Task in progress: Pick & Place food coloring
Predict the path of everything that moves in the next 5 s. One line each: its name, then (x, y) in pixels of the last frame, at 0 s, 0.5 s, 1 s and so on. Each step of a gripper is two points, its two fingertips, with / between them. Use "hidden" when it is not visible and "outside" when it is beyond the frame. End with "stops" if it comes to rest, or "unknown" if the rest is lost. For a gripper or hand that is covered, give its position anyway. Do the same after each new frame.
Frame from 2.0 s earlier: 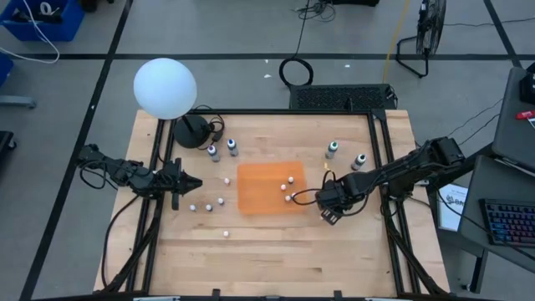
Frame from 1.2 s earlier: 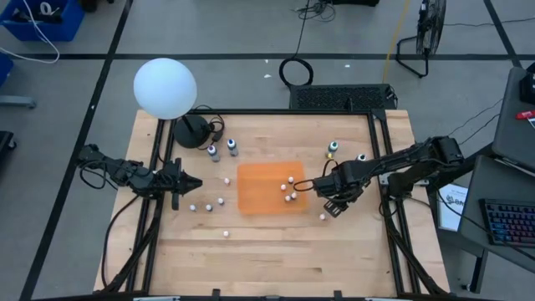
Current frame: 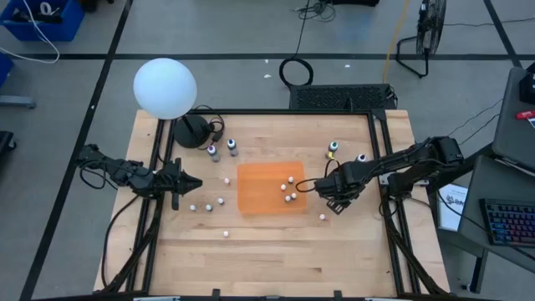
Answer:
robot's right gripper: (346, 199)/(352, 192) (346, 201)/(352, 195) (343, 204)/(350, 198) (344, 204)/(349, 199) (341, 200)/(343, 198) (314, 190)/(315, 187) (291, 171)/(292, 168) (281, 177)/(281, 174) (279, 180)/(280, 178) (278, 182)/(279, 176) (277, 180)/(280, 171)

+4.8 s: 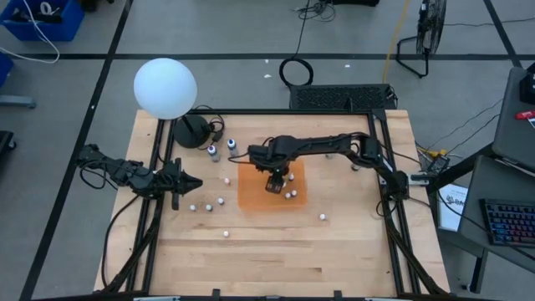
red food coloring bottle: (323, 217) (323, 217) hidden hidden hidden hidden hidden hidden hidden (323, 274) hidden
robot's right gripper: (277, 182)/(279, 173) (289, 191)/(293, 181) (313, 220)/(317, 209) (318, 223)/(323, 214) (313, 223)/(318, 215) (300, 243)/(301, 232) (300, 256)/(301, 246) (303, 260)/(304, 250) (317, 274)/(317, 269) (324, 299)/(325, 294) (318, 286)/(319, 283)

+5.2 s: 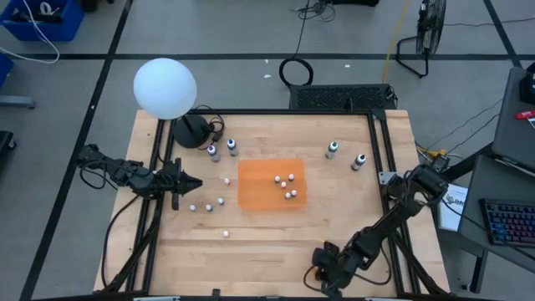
robot's right gripper: (313, 277)/(314, 274) (304, 269)/(304, 267) (295, 238)/(295, 238) (359, 233)/(359, 233) (369, 248)/(369, 248) (373, 249)/(376, 246) (368, 248)/(378, 240) (368, 245)/(377, 239) (366, 241)/(369, 239) (365, 236)/(373, 231) (363, 238)/(371, 233)

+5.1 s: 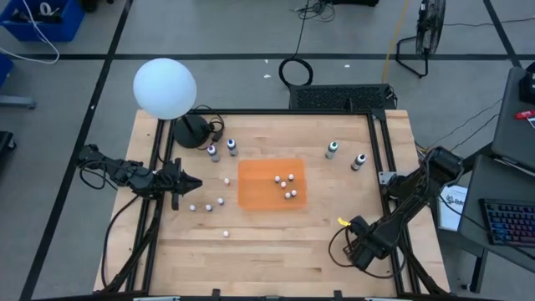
robot's right gripper: (363, 238)/(370, 233) (360, 234)/(367, 230) (371, 240)/(378, 235) (368, 225)/(375, 221) (360, 217)/(367, 214) (354, 221)/(361, 217) (362, 237)/(368, 233) (360, 238)/(366, 234) (360, 232)/(362, 230) (341, 219)/(342, 218) (314, 219)/(315, 216)

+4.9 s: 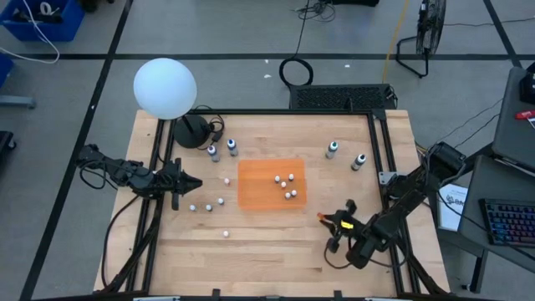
red food coloring bottle: (322, 217) (301, 218) (290, 218) (283, 204) (279, 192) (275, 189) (270, 189) (267, 191) hidden hidden hidden
robot's left gripper: (203, 182)/(203, 184) (200, 201)/(199, 203) (202, 196)/(201, 198) (200, 187)/(199, 190) (202, 170)/(202, 173) (223, 180)/(223, 186) (249, 173)/(245, 189) (267, 187)/(259, 202) (273, 186)/(267, 201) stops
robot's right gripper: (319, 219)/(320, 216) (298, 219)/(298, 216) (288, 219)/(288, 216) (280, 206)/(281, 203) (275, 190)/(276, 188) (273, 187)/(273, 184) (266, 188)/(266, 185) (264, 193)/(265, 191) stops

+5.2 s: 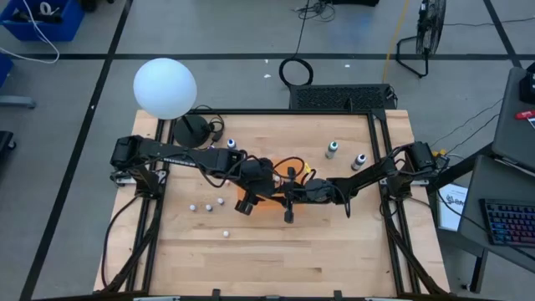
robot's left gripper: (270, 189)/(266, 199) (269, 189)/(267, 193) (261, 178)/(260, 181) (263, 169)/(262, 172) (259, 172)/(258, 175) (259, 166)/(258, 169) (260, 166)/(259, 169) (260, 163)/(259, 166) stops
robot's right gripper: (265, 194)/(265, 192) (265, 194)/(265, 192) (265, 197)/(266, 190) (269, 191)/(271, 186) (265, 173)/(267, 164) (260, 175)/(262, 165) (253, 174)/(255, 165) (254, 169)/(257, 160) stops

